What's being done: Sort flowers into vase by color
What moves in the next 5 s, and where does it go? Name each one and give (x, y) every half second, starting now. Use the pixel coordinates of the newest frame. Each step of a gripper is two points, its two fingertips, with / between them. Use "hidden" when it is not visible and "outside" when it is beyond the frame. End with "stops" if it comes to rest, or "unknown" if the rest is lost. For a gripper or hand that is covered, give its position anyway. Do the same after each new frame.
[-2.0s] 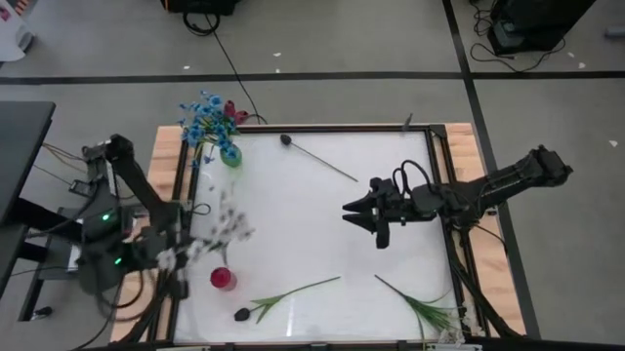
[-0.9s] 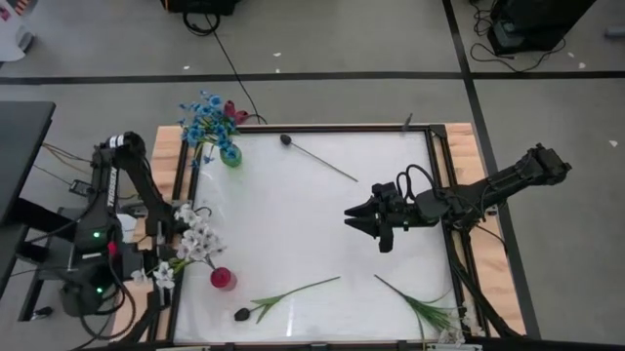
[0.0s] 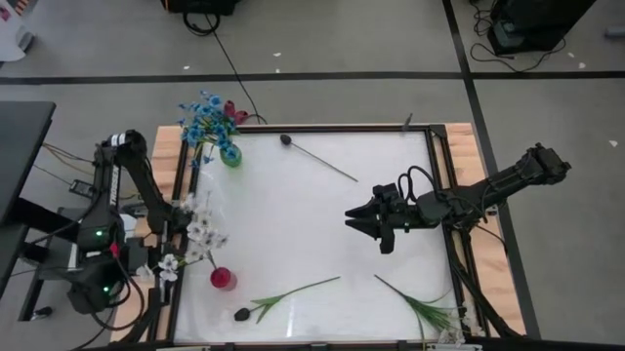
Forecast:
white flower bunch: (192, 244) (192, 245) (196, 244) (196, 244) (207, 252) (213, 258) (220, 258) (223, 255) stops
white flower bunch: (428, 312) (428, 312) (428, 312) (428, 312) (428, 312) (428, 312) (428, 312) (428, 312) (428, 312) (420, 312) (375, 304)
robot's left gripper: (203, 257)/(203, 258) (201, 257)/(201, 258) (205, 252)/(205, 253) (205, 255)/(205, 256) (214, 260)/(214, 262) (219, 262)/(217, 278) (210, 259)/(205, 275) (194, 226)/(187, 240) (200, 201)/(195, 216) (231, 208)/(228, 225) (251, 206)/(248, 223)
robot's right gripper: (345, 222)/(345, 214) (345, 222)/(345, 214) (345, 223)/(345, 215) (347, 226)/(346, 217) (347, 228)/(347, 219) (344, 240)/(346, 236) (349, 284)/(352, 280) (393, 311)/(397, 305) (417, 310)/(421, 301) (414, 305)/(415, 303) (360, 290)/(360, 290)

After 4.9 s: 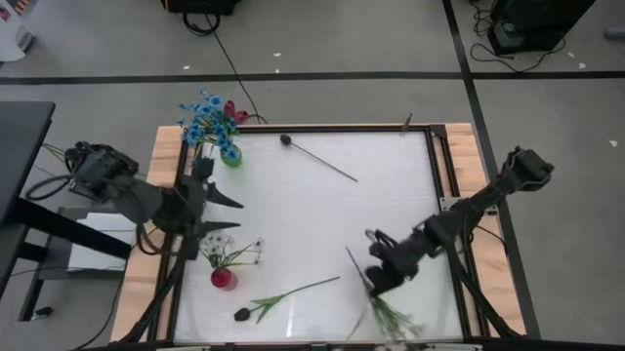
white flower bunch: (384, 312) (341, 274) (341, 265) (341, 255) (342, 250) (338, 198) (276, 166) (230, 185) (225, 189) (220, 200) (217, 221)
robot's left gripper: (244, 206)/(242, 223) (284, 215)/(280, 230) (318, 213)/(314, 227) (325, 213)/(320, 227) (327, 212)/(325, 217) (318, 191)/(317, 192) (268, 178)/(269, 179) (236, 200)/(236, 201) (228, 216)/(228, 216) (224, 210)/(224, 211) (215, 238)/(215, 238)
robot's right gripper: (372, 297)/(373, 296) (330, 253)/(331, 254) (327, 236)/(327, 238) (326, 222)/(326, 223) (327, 221)/(326, 222) (334, 179)/(327, 183) (350, 170)/(339, 172) (352, 178)/(340, 181) (352, 193)/(342, 194) (354, 187)/(347, 188) (360, 196)/(355, 196)

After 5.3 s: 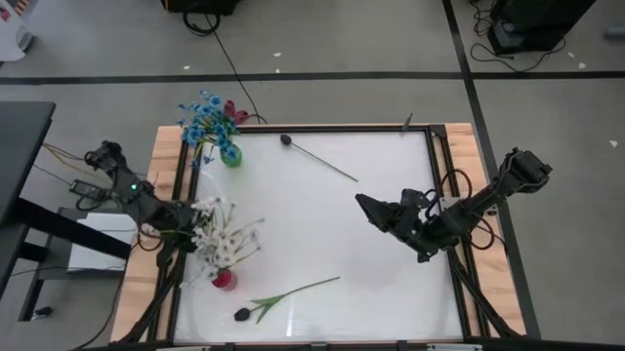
white flower bunch: (224, 253) (224, 254) (225, 255) (226, 255) (228, 255) (228, 255) (216, 260) (201, 264) stops
white flower bunch: (217, 237) (211, 246) (215, 248) (220, 246) (225, 245) (227, 245) (214, 250) (202, 251) (205, 247) stops
robot's left gripper: (216, 255)/(215, 256) (215, 259)/(214, 259) (219, 250)/(212, 259) (201, 236)/(188, 251) (186, 221)/(178, 231) (188, 240)/(183, 248) (185, 243)/(182, 251) (185, 242)/(183, 249) (176, 224)/(174, 228) (174, 210)/(173, 210) (176, 206)/(176, 206)
robot's right gripper: (360, 196)/(356, 195) (360, 196)/(356, 195) (360, 197)/(355, 197) (360, 197)/(355, 197) (328, 229)/(329, 226) (264, 239)/(266, 237) (221, 242)/(222, 241) (218, 234)/(220, 233) (236, 218)/(244, 215) (267, 245)/(273, 239) (220, 268)/(223, 264)

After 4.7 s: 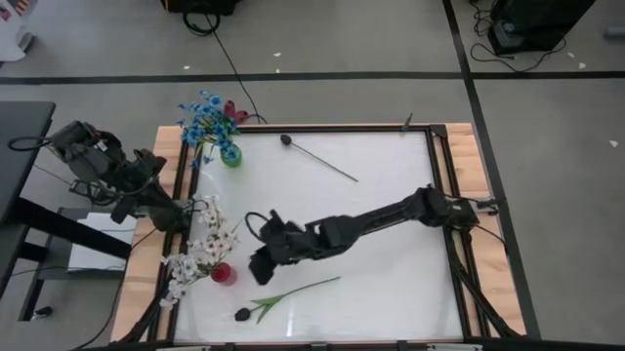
black tulip with green leaves: (277, 299) (277, 299) (277, 299) (277, 299) (277, 299) (277, 299) (283, 290) (294, 275) (304, 259) (282, 233) (261, 206)
robot's left gripper: (176, 207)/(176, 207) (176, 206)/(175, 206) (176, 206)/(175, 207) (175, 206)/(175, 206) (168, 190)/(168, 191) (177, 194)/(177, 195) (179, 190)/(179, 190) (180, 189)/(179, 189) (179, 180)/(179, 180) (196, 171)/(193, 182) (224, 175)/(224, 191)
robot's right gripper: (250, 257)/(255, 251) (218, 274)/(221, 270) (214, 266)/(217, 262) (210, 249)/(213, 247) (252, 281)/(256, 274) (283, 298)/(283, 290) (290, 299)/(289, 291) (290, 291)/(290, 290) (314, 267)/(314, 267) (312, 229)/(312, 229) (278, 200)/(278, 200)

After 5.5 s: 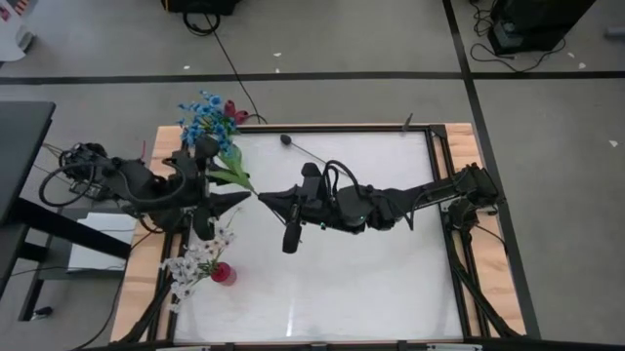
white flower bunch: (205, 246) (203, 245) (201, 243) (203, 246) (209, 254) (213, 258) stops
black tulip with green leaves: (239, 179) (220, 185) (200, 190) (184, 192) (174, 188) (172, 192) (182, 208) (189, 221) stops
robot's left gripper: (250, 175)/(251, 192) (243, 173)/(243, 174) (204, 179)/(204, 179) (182, 194)/(182, 194) (181, 208)/(181, 209) (149, 183)/(148, 184) (179, 214)/(179, 215) (197, 229)/(197, 230) stops
robot's right gripper: (260, 195)/(260, 195) (260, 197)/(260, 197) (272, 202)/(278, 195) (279, 201)/(285, 195) (279, 199)/(285, 193) (279, 199)/(285, 193) (280, 197)/(286, 192) (285, 198)/(290, 193) stops

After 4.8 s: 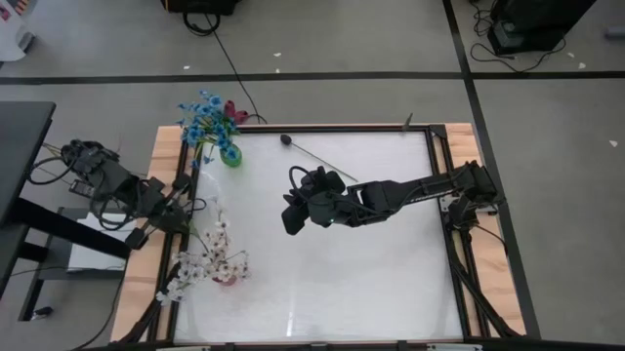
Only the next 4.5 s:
white flower bunch: (202, 269) (202, 269) (202, 267) (201, 266) (201, 266) (199, 267) (197, 269) (195, 269) (186, 270) (178, 270)
white flower bunch: (215, 254) (215, 254) (215, 254) (215, 254) (215, 254) (213, 254) (210, 253) (208, 253) (200, 253) (192, 253)
black tulip with green leaves: (186, 223) (187, 226) (187, 228) (186, 230) (187, 232) (189, 235) (191, 239) (189, 239) (186, 242) (182, 245)
red vase: (224, 274) (224, 274) (224, 273) (225, 272) (225, 272) (223, 273) (220, 274) (219, 274) (211, 270) (204, 267)
robot's left gripper: (196, 232)/(195, 233) (197, 236)/(197, 236) (191, 232)/(191, 232) (196, 242)/(196, 242) (195, 243)/(195, 243) (201, 251)/(201, 251) (199, 246)/(199, 246) (196, 250)/(196, 250) (191, 253)/(191, 253) (198, 245)/(194, 252)

